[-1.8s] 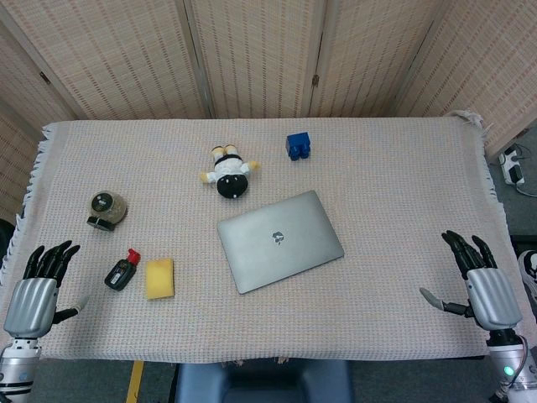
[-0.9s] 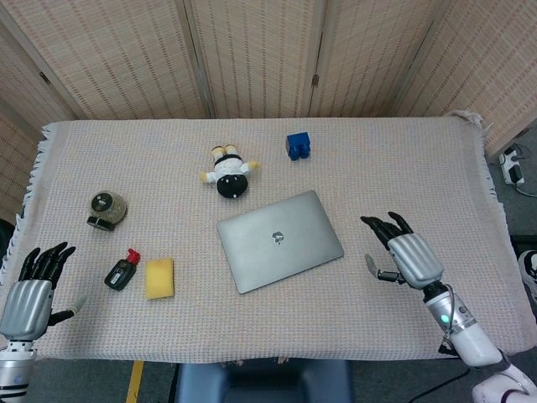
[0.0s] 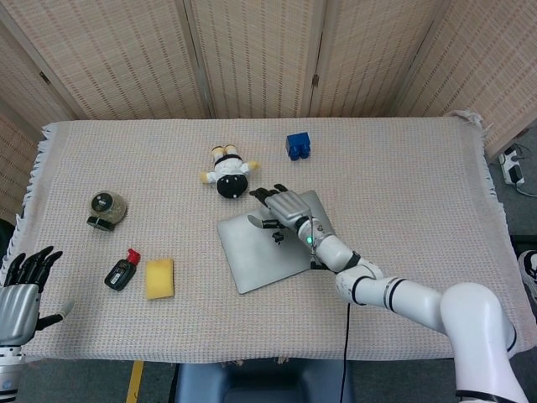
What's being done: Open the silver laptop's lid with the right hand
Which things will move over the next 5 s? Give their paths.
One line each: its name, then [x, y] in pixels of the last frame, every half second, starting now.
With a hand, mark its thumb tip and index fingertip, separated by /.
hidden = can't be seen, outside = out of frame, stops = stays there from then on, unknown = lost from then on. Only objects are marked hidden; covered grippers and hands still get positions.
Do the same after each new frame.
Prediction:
silver laptop: [280, 241] [280, 241] [282, 246] [284, 255] [286, 265] [286, 265] [286, 265] [286, 265] [284, 266] [279, 269] [274, 273]
right robot hand: [248, 216]/[249, 193] [239, 216]/[247, 201] [242, 221]/[248, 207] [245, 231]/[250, 216] [261, 238]/[264, 221] [295, 237]/[298, 219] [315, 242]/[317, 226] [316, 244]/[318, 227] [318, 244]/[319, 227] [315, 244]/[315, 227] [312, 261]/[301, 236]

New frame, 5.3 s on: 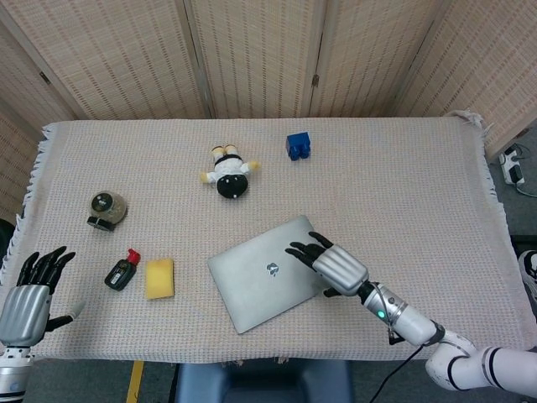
silver laptop: [274, 273] [274, 273] [274, 273] [274, 273] [273, 271] [271, 267] [267, 260] [262, 250] [257, 244] [256, 241] [256, 239]
left robot hand: [85, 301]/[76, 253] [86, 302]/[77, 254] [85, 304]/[75, 256] [83, 306]/[73, 257] [83, 306]/[73, 257] [86, 306]/[77, 258] [94, 309]/[87, 262] [114, 318]/[115, 278] [147, 329]/[158, 293] [180, 319]/[198, 283] [201, 307]/[218, 277]
right robot hand: [312, 284]/[284, 250] [294, 302]/[264, 282] [286, 304]/[257, 287] [284, 304]/[256, 287] [284, 301]/[256, 283] [280, 297]/[253, 280] [274, 291]/[247, 275] [262, 279]/[237, 263] [253, 270]/[226, 252] [251, 264]/[224, 246] [249, 262]/[223, 243]

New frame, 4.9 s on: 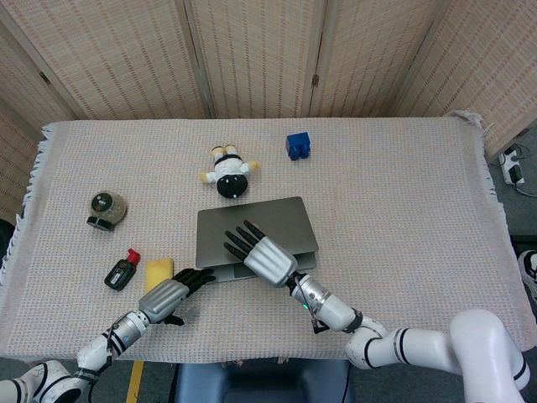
silver laptop: [256, 239] [255, 238] [255, 236] [254, 234] [254, 233] [253, 233] [252, 235] [250, 227] [248, 219] stops
left robot hand: [199, 309]/[216, 278] [210, 301]/[228, 273] [211, 300]/[228, 273] [212, 299]/[228, 272] [212, 299]/[228, 272] [212, 299]/[228, 272] [212, 299]/[228, 273] [213, 300]/[228, 274] [213, 300]/[229, 274] [213, 300]/[229, 274] [204, 296]/[221, 267]
right robot hand: [249, 262]/[223, 243] [248, 261]/[222, 243] [249, 259]/[224, 241] [249, 259]/[223, 243] [250, 258]/[225, 240] [248, 242]/[225, 218] [248, 210]/[226, 185] [254, 186]/[235, 155] [268, 165]/[249, 132] [274, 154]/[259, 118] [286, 163]/[267, 126]

